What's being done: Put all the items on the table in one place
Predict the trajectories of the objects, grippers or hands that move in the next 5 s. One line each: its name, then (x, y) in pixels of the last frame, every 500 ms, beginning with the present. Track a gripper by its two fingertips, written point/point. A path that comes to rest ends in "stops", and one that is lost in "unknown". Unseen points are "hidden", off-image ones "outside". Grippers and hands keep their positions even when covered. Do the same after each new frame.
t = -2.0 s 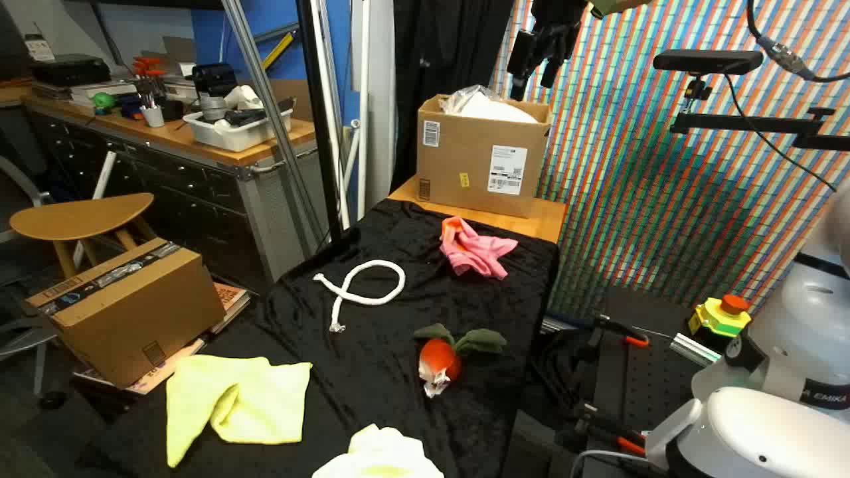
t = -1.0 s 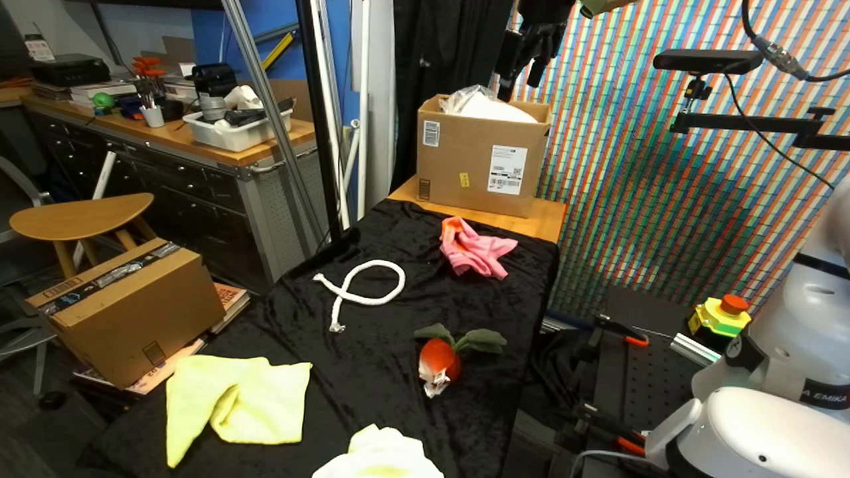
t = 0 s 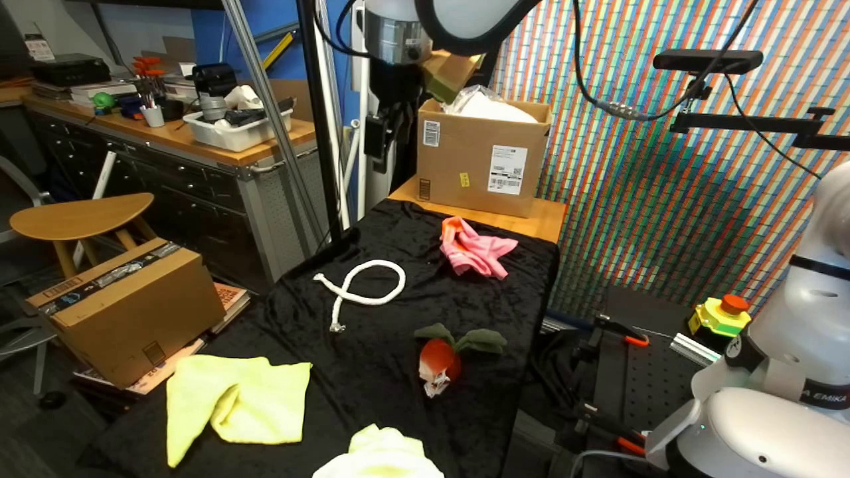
gripper: (400, 142)/(380, 169) (356, 194)/(339, 228) (359, 231)/(350, 272) (334, 268)/(322, 313) (303, 304)/(280, 350) (283, 324)/(256, 371) (274, 355)/(251, 408) (265, 370)/(245, 424) (249, 378)/(226, 431) (242, 376)/(218, 427) (240, 370)/(215, 419)

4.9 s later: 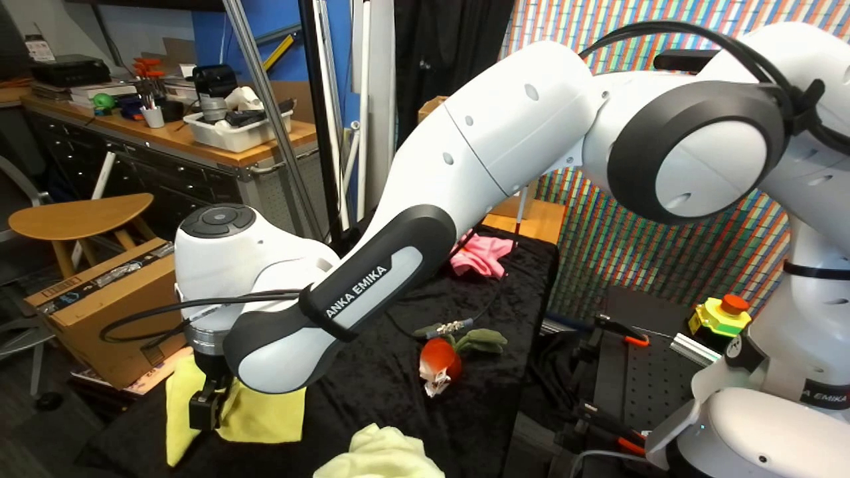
yellow cloth: (235, 401) (235, 401) (235, 400) (241, 370) (246, 340) (269, 296) (317, 256) (342, 274) (357, 275) (367, 280) (371, 281)
gripper: (240, 371)/(216, 421) (239, 369)/(213, 417) (231, 374)/(214, 406) (231, 379)/(228, 384) (232, 329)/(229, 334) (264, 235)/(261, 239) (324, 211)/(321, 215) (363, 229)/(360, 233) (388, 232)/(386, 236) (396, 227)/(381, 246) (420, 219)/(397, 246)

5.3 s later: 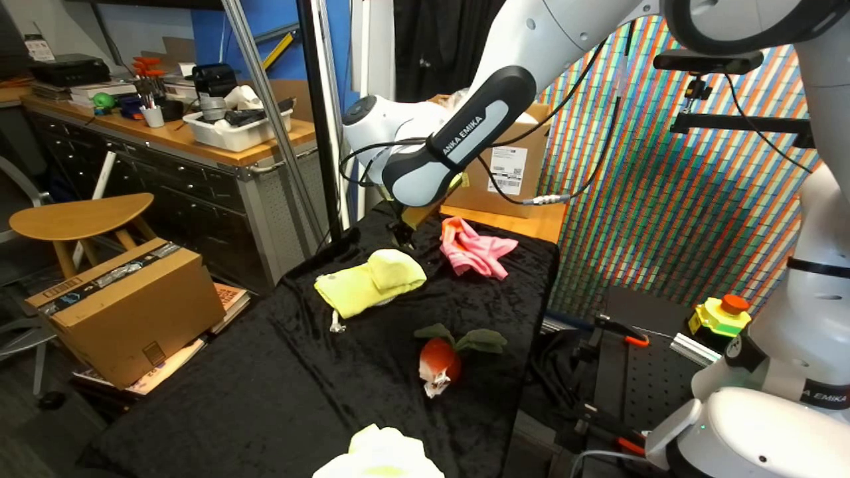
pink cloth: (474, 248) (474, 248) (475, 250) (477, 252) (477, 254) (475, 254) (474, 255) (462, 247) (426, 227) (390, 221) (374, 234)
gripper: (438, 219)/(415, 245) (466, 227)/(440, 248) (482, 234)/(455, 252) (482, 238)/(455, 254) (482, 241)/(454, 255) (476, 247)/(459, 255) (467, 254)/(465, 255) (454, 245)/(452, 246) (427, 206)/(425, 207) (394, 206)/(392, 207) (379, 225)/(376, 226)

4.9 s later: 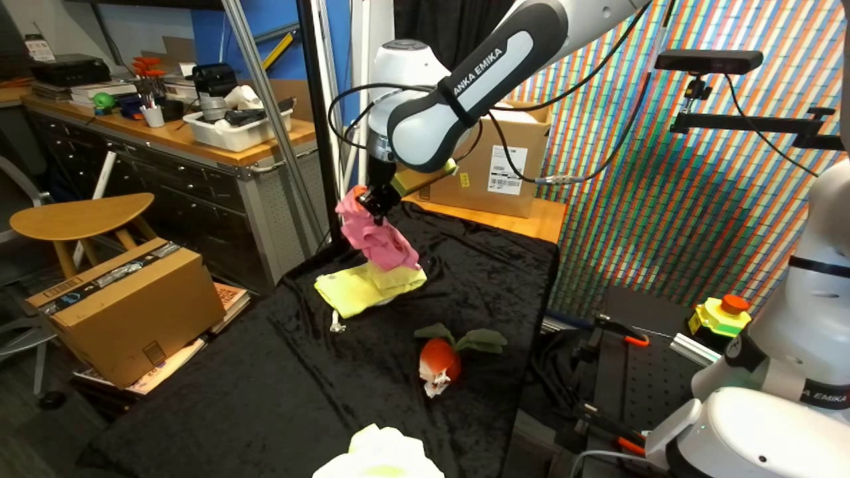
pink cloth: (375, 232) (372, 239) (362, 261) stops
gripper: (382, 221)/(379, 222) (374, 226)/(372, 227) (378, 224)/(363, 232) (395, 227)/(367, 244) (411, 242)/(389, 265) (428, 254)/(409, 280) (452, 264)/(436, 290) (447, 280)/(434, 309) (438, 304)/(430, 338) (442, 307)/(437, 342) (433, 308)/(425, 341)

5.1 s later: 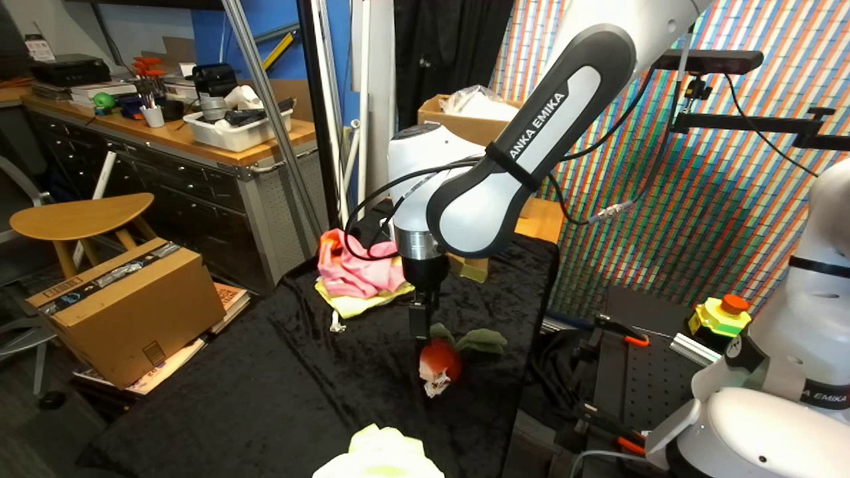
red plush radish with green leaves: (450, 356) (450, 356) (450, 356) (450, 356) (450, 356) (451, 358) (446, 353) (429, 321) (411, 292) stops
gripper: (432, 309)/(425, 342) (440, 317)/(431, 350) (443, 327)/(433, 361) (443, 337)/(432, 370) (442, 342)/(430, 376) (440, 353)/(433, 371) (434, 351)/(431, 356) (416, 312)/(414, 316) (399, 278)/(395, 281) (394, 283)/(389, 285) (393, 289)/(388, 291)

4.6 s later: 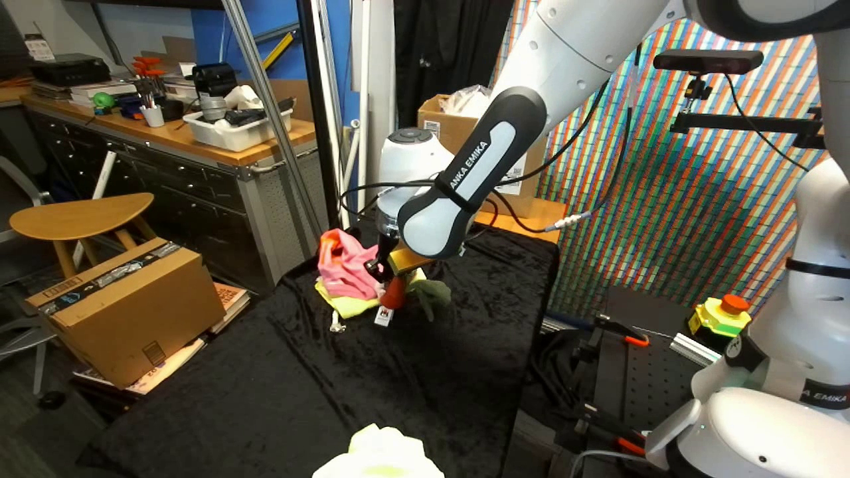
gripper: (394, 286)/(389, 288) (393, 287)/(388, 289) (402, 283)/(387, 289) (412, 277)/(381, 292) (413, 275)/(381, 291) (409, 273)/(378, 289) (393, 232)/(360, 244) (383, 210)/(350, 227) (369, 245)/(344, 276) (369, 312)/(358, 358) (369, 365)/(368, 420)

